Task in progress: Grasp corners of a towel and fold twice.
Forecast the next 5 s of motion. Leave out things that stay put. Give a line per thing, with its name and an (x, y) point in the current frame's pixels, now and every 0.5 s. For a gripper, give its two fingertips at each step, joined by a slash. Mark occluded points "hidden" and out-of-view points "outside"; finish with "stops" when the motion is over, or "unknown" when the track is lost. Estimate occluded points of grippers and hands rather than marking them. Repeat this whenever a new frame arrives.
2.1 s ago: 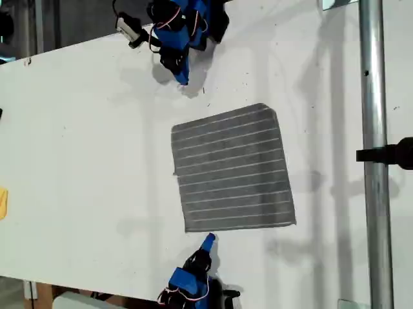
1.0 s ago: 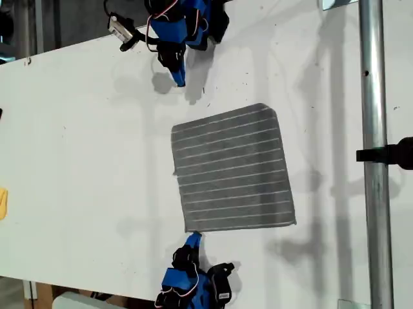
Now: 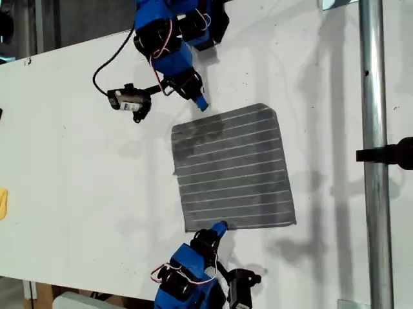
grey striped towel: (232, 171) (232, 171) (232, 171) (233, 171) (233, 172) (233, 173) (233, 173) (233, 173) (234, 173) (231, 173) (217, 173)
robot's left gripper: (224, 220)/(224, 220) (250, 225)/(248, 227) (252, 225)/(244, 233) (251, 226)/(244, 234) (251, 226)/(245, 235) (260, 226)/(251, 236) (269, 219)/(257, 231) (278, 221)/(266, 232) (282, 217)/(275, 225) (279, 213)/(279, 214) (257, 217)/(256, 218)
robot's right gripper: (198, 104)/(198, 104) (220, 114)/(228, 118) (231, 106)/(253, 114) (240, 108)/(259, 116) (248, 116)/(250, 117) (247, 117)/(248, 117) (247, 118)/(247, 118) (248, 120)/(248, 120) (248, 121)/(248, 121) (249, 122)/(249, 122) (238, 124)/(239, 124)

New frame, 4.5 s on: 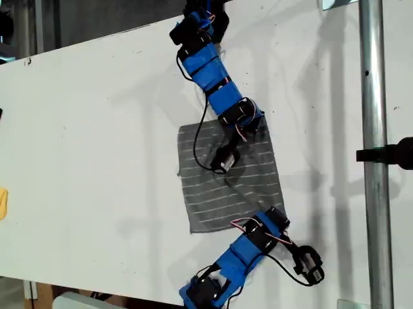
grey striped towel: (230, 173) (217, 173) (202, 173) (186, 173) (182, 173) (187, 174) (185, 171) stops
robot's left gripper: (278, 213)/(278, 214) (254, 218)/(253, 219) (217, 221)/(217, 221) (184, 217)/(184, 218) (183, 223)/(183, 224) (198, 224)/(198, 226) (197, 223)/(196, 227) (193, 235)/(190, 252) (190, 249)/(190, 256) (206, 238)/(206, 238) (212, 236)/(212, 236)
robot's right gripper: (248, 122)/(249, 122) (236, 123)/(236, 124) (199, 126)/(199, 126) (161, 127)/(161, 127) (164, 128)/(164, 129) (178, 128)/(178, 129) (172, 125)/(172, 125) (167, 113)/(175, 123) (154, 85)/(157, 97) (176, 70)/(174, 88) (170, 82)/(166, 103)

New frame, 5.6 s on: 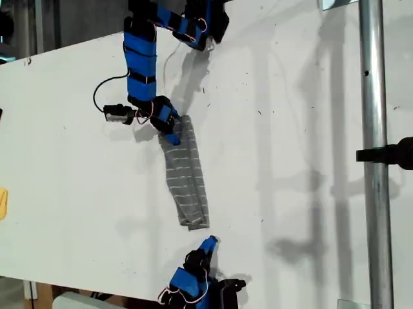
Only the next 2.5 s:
grey striped towel: (185, 171) (188, 159) (195, 130) (198, 131) (196, 136) (196, 136)
robot's right gripper: (177, 119)/(176, 138) (182, 118)/(182, 120) (182, 72)/(182, 73) (185, 140)/(184, 148) (149, 100)/(146, 106) (187, 80)/(184, 86)

